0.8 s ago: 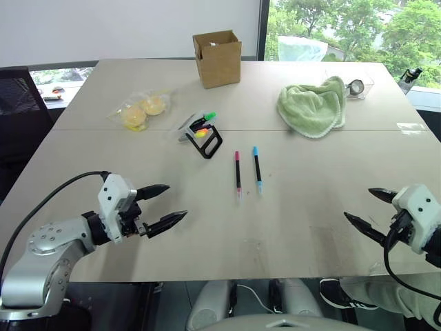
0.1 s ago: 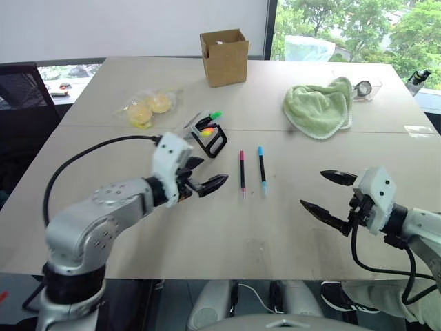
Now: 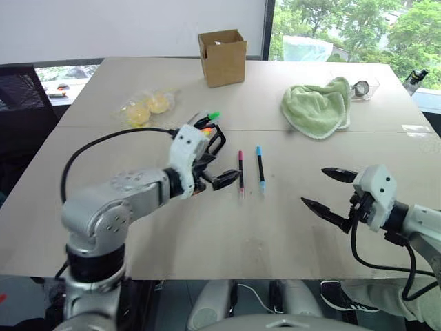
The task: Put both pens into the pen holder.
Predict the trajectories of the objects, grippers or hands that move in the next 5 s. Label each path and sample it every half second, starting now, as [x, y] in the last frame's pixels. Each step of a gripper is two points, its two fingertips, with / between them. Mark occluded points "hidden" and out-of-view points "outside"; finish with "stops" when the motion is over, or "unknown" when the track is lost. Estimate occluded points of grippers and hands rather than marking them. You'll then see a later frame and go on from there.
black pen with blue cap: [261, 171] [259, 170] [258, 169] [248, 157] [239, 157] hidden hidden hidden hidden hidden hidden
black pen with pink cap: [241, 175] [233, 175] [225, 175] [220, 175] [221, 176] [224, 175] [226, 175] stops
left gripper: [216, 157]/[242, 172] [203, 168]/[223, 190] [189, 180]/[203, 209] [220, 147]/[228, 153] [237, 136]/[244, 134] [235, 103]/[240, 106] [224, 93]/[229, 99] [213, 117]/[220, 124] [219, 116]/[237, 131] [219, 148]/[242, 153] [218, 171]/[240, 165]
right gripper: [321, 170]/[300, 197] [292, 169]/[277, 185] [263, 169]/[254, 173] [246, 153]/[241, 158] [237, 147]/[229, 156] [272, 146]/[259, 171] [302, 143]/[285, 179] [307, 139]/[288, 174] [310, 137]/[290, 172] [314, 140]/[293, 175] [327, 158]/[309, 196]

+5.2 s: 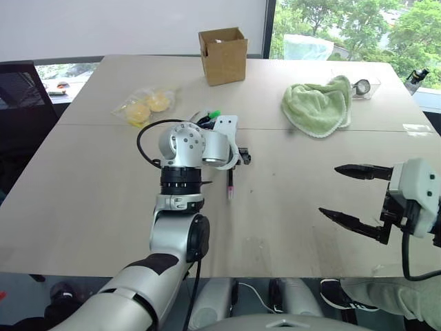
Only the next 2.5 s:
black pen with pink cap: [230, 175] [231, 176] [254, 165] [250, 134] [229, 127] [208, 121]
left gripper: [220, 172]/[239, 165] [227, 171]/[235, 169] [258, 152]/[261, 155] [257, 118]/[263, 124] [238, 108]/[245, 119] [218, 98]/[228, 114]
right gripper: [334, 168]/[318, 208] [335, 165]/[318, 204] [333, 163]/[314, 201] [332, 155]/[311, 191] [331, 145]/[309, 180] [330, 134]/[306, 170]

